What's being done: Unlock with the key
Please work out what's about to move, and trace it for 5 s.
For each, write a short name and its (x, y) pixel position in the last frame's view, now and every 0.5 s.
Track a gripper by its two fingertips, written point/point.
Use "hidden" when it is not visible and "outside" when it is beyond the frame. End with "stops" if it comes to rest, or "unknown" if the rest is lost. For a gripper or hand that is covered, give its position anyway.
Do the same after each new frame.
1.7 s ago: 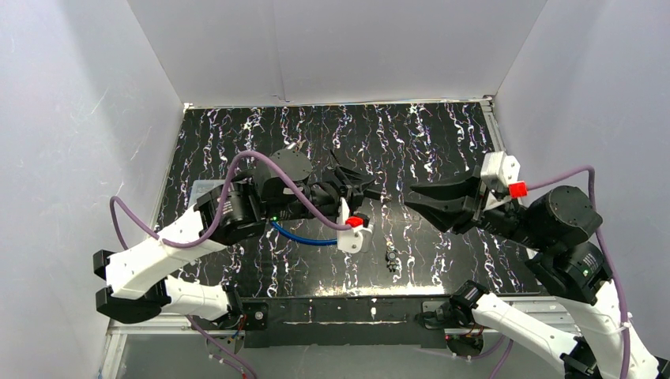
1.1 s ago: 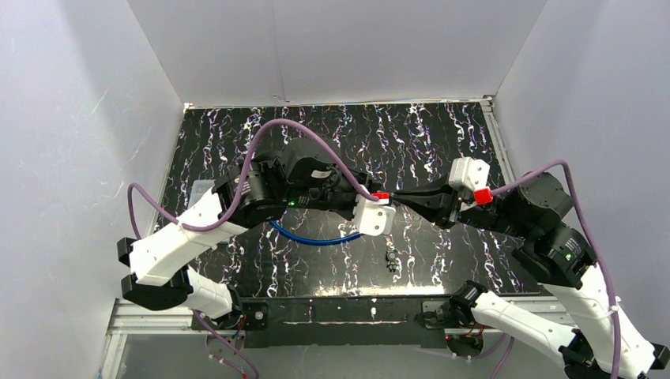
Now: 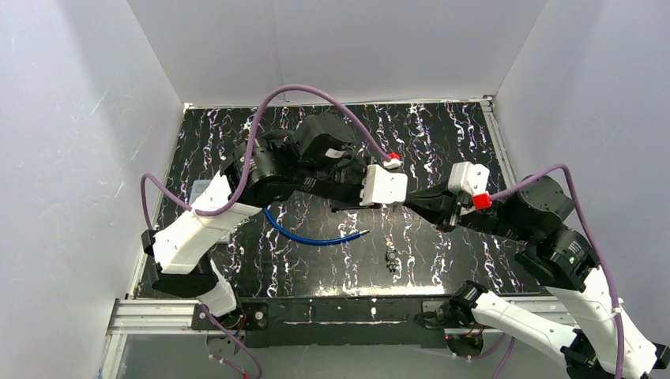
robot's left gripper: (378, 197)/(377, 204) (377, 197)/(377, 205) (379, 199)/(378, 207) (376, 201)/(375, 208) (377, 199)/(376, 206) (375, 197)/(374, 204) (373, 198)/(373, 205) (368, 199)/(368, 206) (365, 196)/(364, 203) (360, 195)/(359, 203) (359, 194)/(357, 201)
robot's right gripper: (395, 196)/(395, 196) (393, 197)/(394, 196) (395, 208)/(398, 199) (404, 209)/(407, 199) (394, 202)/(396, 197) (390, 197)/(392, 191) (389, 196)/(389, 196) (383, 198)/(383, 198) (379, 195)/(379, 195) (373, 194)/(373, 194) (372, 197)/(372, 197)

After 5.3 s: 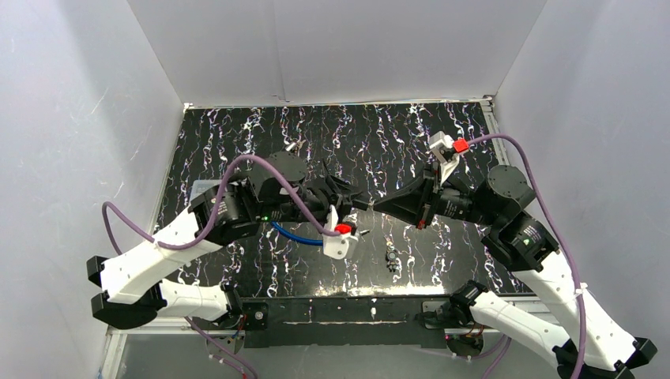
black padlock: (357, 204) (363, 208) (364, 211) (363, 211) (365, 209) (372, 208) (376, 201) (374, 200) (372, 202) (374, 202) (378, 203)
small silver key on a ring: (373, 207) (379, 213) (380, 216) (378, 216) (381, 213) (387, 213) (391, 205) (388, 204) (384, 207) (387, 207) (391, 206)
robot's left gripper: (362, 194)/(360, 200) (370, 193)/(368, 199) (371, 197)/(369, 204) (373, 199)/(371, 206) (371, 199)/(369, 205) (380, 191)/(377, 195) (382, 180)/(378, 183) (374, 183)/(370, 187) stops
robot's right gripper: (373, 201)/(373, 201) (387, 193)/(390, 187) (394, 209)/(402, 186) (374, 220)/(377, 204) (380, 216)/(384, 202) (386, 210)/(392, 196) (390, 208)/(397, 193) (387, 206)/(393, 193) (377, 211)/(381, 201) (376, 207)/(378, 202) (378, 203)/(379, 202)

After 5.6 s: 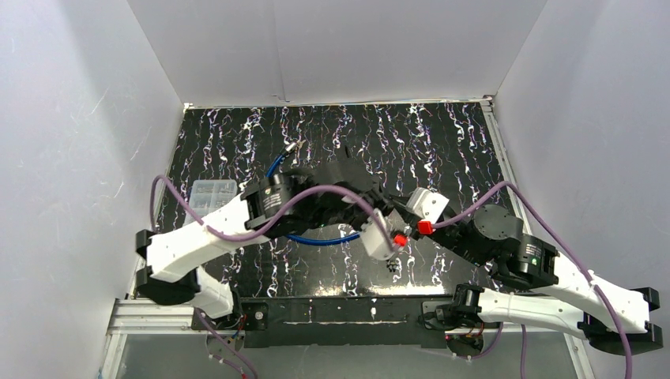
black padlock: (382, 203) (381, 203) (381, 204) (379, 205) (374, 206) stops
small silver key on a ring: (397, 205) (396, 206) (396, 207) (395, 209) (389, 211) stops
robot's left gripper: (378, 181)/(374, 186) (370, 191)/(367, 197) (376, 192)/(373, 197) (383, 188)/(380, 192) (372, 175)/(370, 181) (365, 193)/(364, 200) (364, 187)/(365, 195) (371, 205)/(370, 213) stops
robot's right gripper: (384, 197)/(384, 196) (382, 204)/(382, 204) (384, 208)/(384, 208) (389, 207)/(389, 206) (403, 213)/(417, 190) (412, 209)/(418, 197) (413, 218)/(418, 201) (387, 208)/(392, 194) (385, 204)/(386, 202) stops

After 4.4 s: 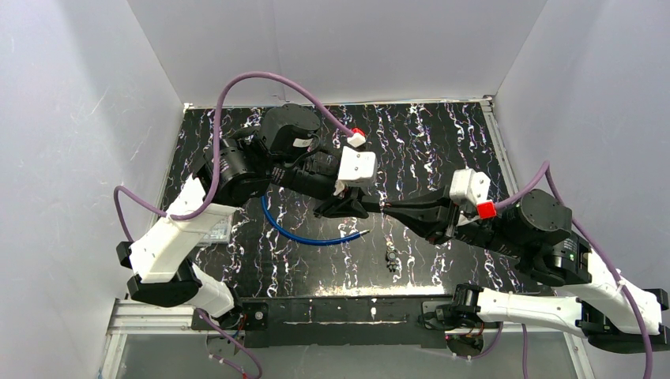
robot's right gripper: (382, 206)/(382, 204) (385, 206)/(385, 206) (390, 206)/(390, 206) (398, 204)/(398, 204) (394, 210)/(394, 210) (393, 209)/(393, 209) (389, 209)/(389, 209) (389, 211)/(389, 211) (391, 211)/(391, 211) stops

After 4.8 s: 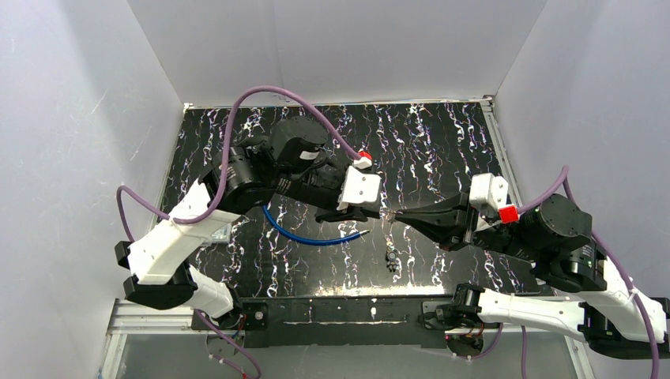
robot's right gripper: (395, 213)/(395, 213) (395, 213)/(395, 213) (394, 212)/(394, 212) (389, 210)/(389, 210) (384, 212)/(384, 212) (369, 214)/(370, 211) (387, 221)/(392, 203) (391, 208)/(393, 204) (391, 214)/(393, 207) (392, 217)/(394, 211) (390, 215)/(390, 214)

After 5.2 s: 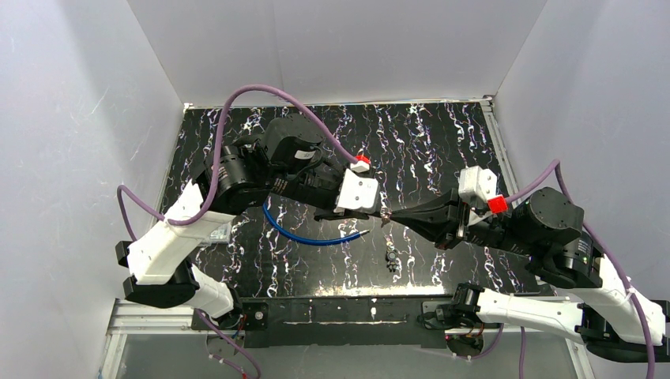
small silver key on a ring: (385, 217) (382, 214) (377, 214) (373, 217) (370, 220) (373, 222) (380, 222) (383, 223) stops
robot's left gripper: (372, 209)/(371, 217) (371, 207)/(369, 215) (364, 207)/(363, 215) (357, 208)/(355, 216) (357, 209)/(354, 217) (363, 211)/(361, 218) (369, 211)/(366, 219) (373, 211)/(370, 218) (375, 208)/(371, 214) (381, 204)/(378, 210) (379, 203)/(376, 209)
robot's right gripper: (389, 214)/(389, 214) (386, 210)/(386, 210) (378, 211)/(378, 211) (371, 214)/(371, 214) (369, 218)/(369, 218) (371, 221)/(373, 215) (377, 219)/(377, 218) (381, 219)/(381, 219) (382, 220)/(382, 220) (389, 216)/(389, 216) (393, 217)/(396, 208)

